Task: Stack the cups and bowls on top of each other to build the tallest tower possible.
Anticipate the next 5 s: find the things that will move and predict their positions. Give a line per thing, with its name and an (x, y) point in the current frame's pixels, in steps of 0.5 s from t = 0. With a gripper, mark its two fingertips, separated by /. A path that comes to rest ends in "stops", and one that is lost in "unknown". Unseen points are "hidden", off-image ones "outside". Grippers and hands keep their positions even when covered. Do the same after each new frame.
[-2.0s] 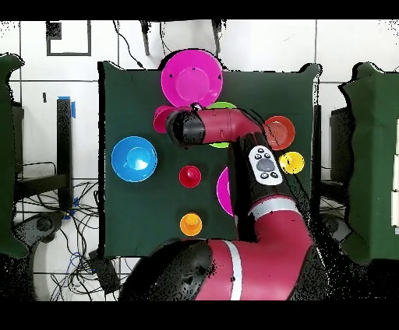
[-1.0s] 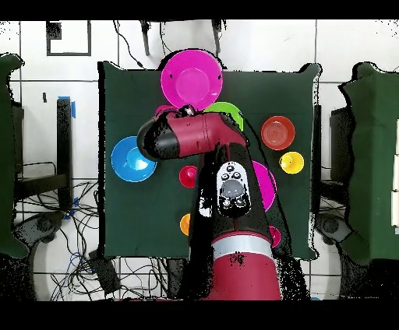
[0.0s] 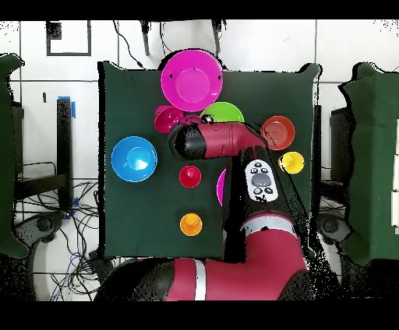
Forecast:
green bowl: (221, 125) (221, 125) (215, 127) (203, 131) (193, 133) (195, 135) stops
gripper: (193, 121)/(205, 118) (189, 133)/(200, 130) (183, 135)/(194, 132) (172, 140)/(183, 137) (161, 142)/(171, 138) (162, 133)/(173, 129) (164, 126)/(176, 122) (165, 123)/(177, 120) (170, 121)/(182, 118) (169, 121)/(180, 118) (161, 122)/(172, 120)

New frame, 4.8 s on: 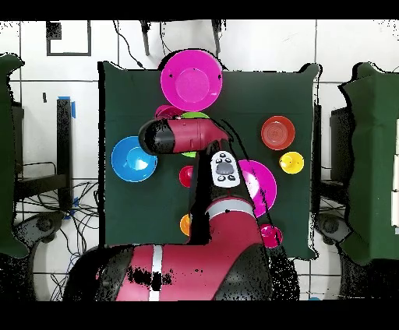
dark pink cup: (169, 119) (158, 121) (148, 122) (145, 116) (148, 106) hidden (148, 106) hidden hidden (148, 106) (148, 106)
gripper: (165, 122)/(177, 120) (153, 126)/(164, 124) (139, 127)/(150, 126) (132, 115)/(143, 114) (133, 95)/(144, 94) (143, 82)/(155, 81) (161, 83)/(174, 84) (167, 88)/(179, 89) (165, 92)/(177, 94) (177, 94)/(190, 96) (190, 98)/(203, 100)

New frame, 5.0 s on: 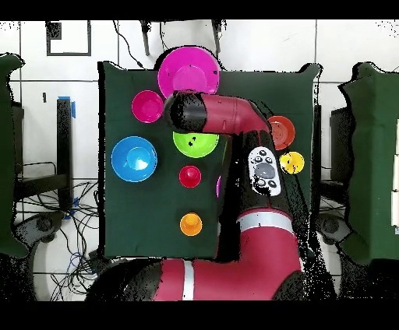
gripper: (185, 95)/(198, 98) (192, 100)/(204, 102) (198, 99)/(211, 101) (217, 103)/(230, 104) (229, 108)/(241, 108) (235, 113)/(248, 113) (245, 118)/(257, 116) (256, 125)/(268, 123) (264, 127)/(276, 124) (267, 128)/(279, 125) (270, 129)/(283, 127)

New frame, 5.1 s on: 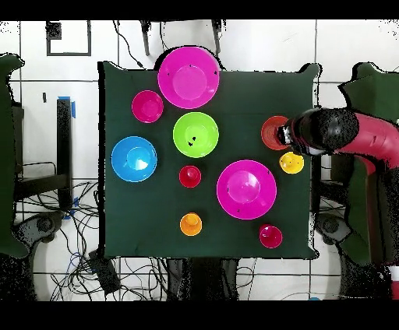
gripper: (280, 135)/(292, 132) (288, 140)/(300, 137) (286, 142)/(298, 139) (283, 144)/(295, 141) (284, 141)/(297, 137) (287, 141)/(299, 136) (286, 141)/(298, 136) (281, 145)/(292, 141) (277, 144)/(288, 140) (275, 137)/(287, 133) (284, 129)/(297, 125)

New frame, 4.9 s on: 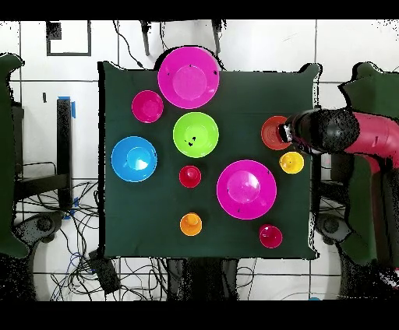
gripper: (282, 129)/(295, 125) (283, 130)/(296, 126) (276, 145)/(288, 141) (274, 158)/(286, 153) (274, 159)/(286, 155) (266, 159)/(277, 154) (260, 161)/(270, 156) (259, 162)/(270, 157) (268, 158)/(279, 152) (277, 153)/(288, 148) (274, 152)/(286, 147)

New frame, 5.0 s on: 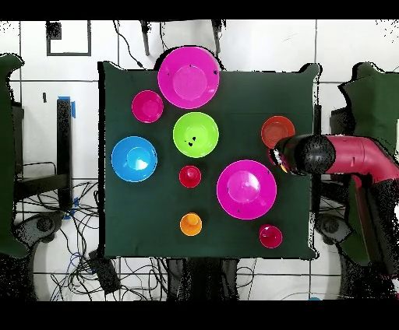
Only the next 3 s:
gripper: (275, 151)/(286, 146) (270, 154)/(281, 149) (270, 153)/(282, 148) (271, 150)/(282, 145) (273, 148)/(284, 143) (289, 149)/(301, 144) (308, 158)/(321, 154)

